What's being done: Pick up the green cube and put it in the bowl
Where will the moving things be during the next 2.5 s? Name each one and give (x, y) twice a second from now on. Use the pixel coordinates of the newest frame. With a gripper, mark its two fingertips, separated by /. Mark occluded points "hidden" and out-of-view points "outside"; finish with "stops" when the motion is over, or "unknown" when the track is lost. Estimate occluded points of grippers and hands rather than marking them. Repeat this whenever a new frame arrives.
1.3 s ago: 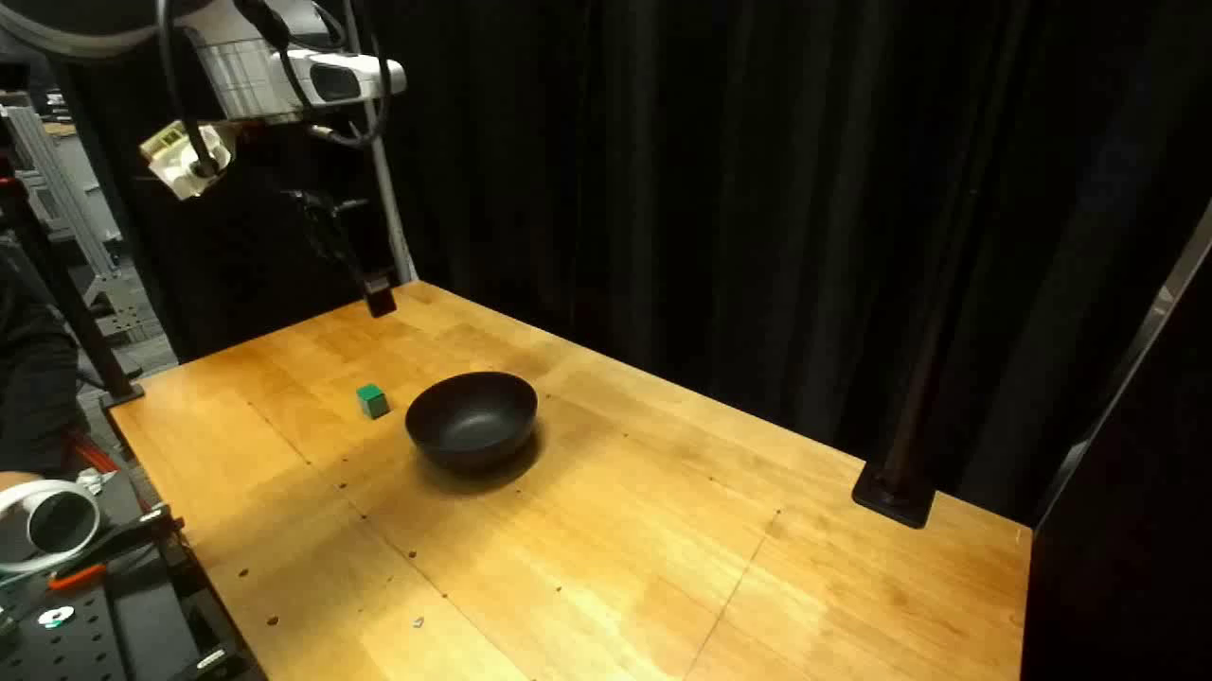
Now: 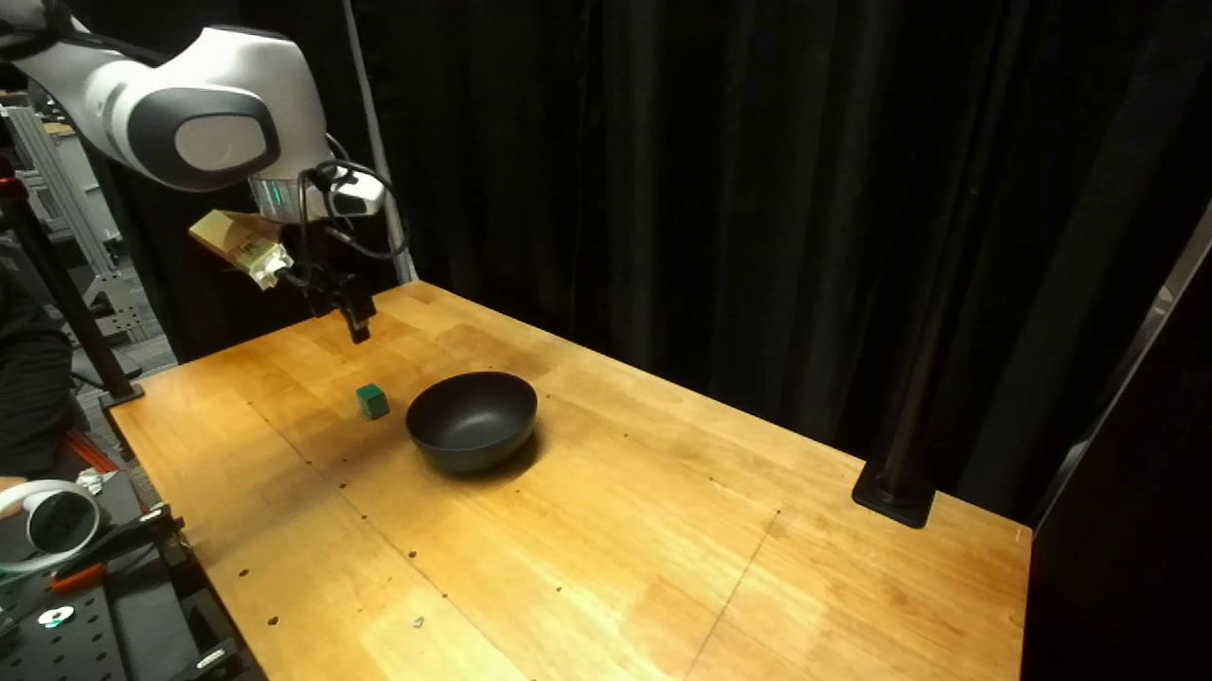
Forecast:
green cube: (373, 401) (373, 401) (373, 401) (390, 383) (409, 361) (424, 344)
gripper: (363, 339)/(326, 317) (355, 371)/(317, 349) (372, 401)/(331, 384) (383, 405)/(355, 395) (394, 381)/(376, 374) (441, 350)/(426, 349)

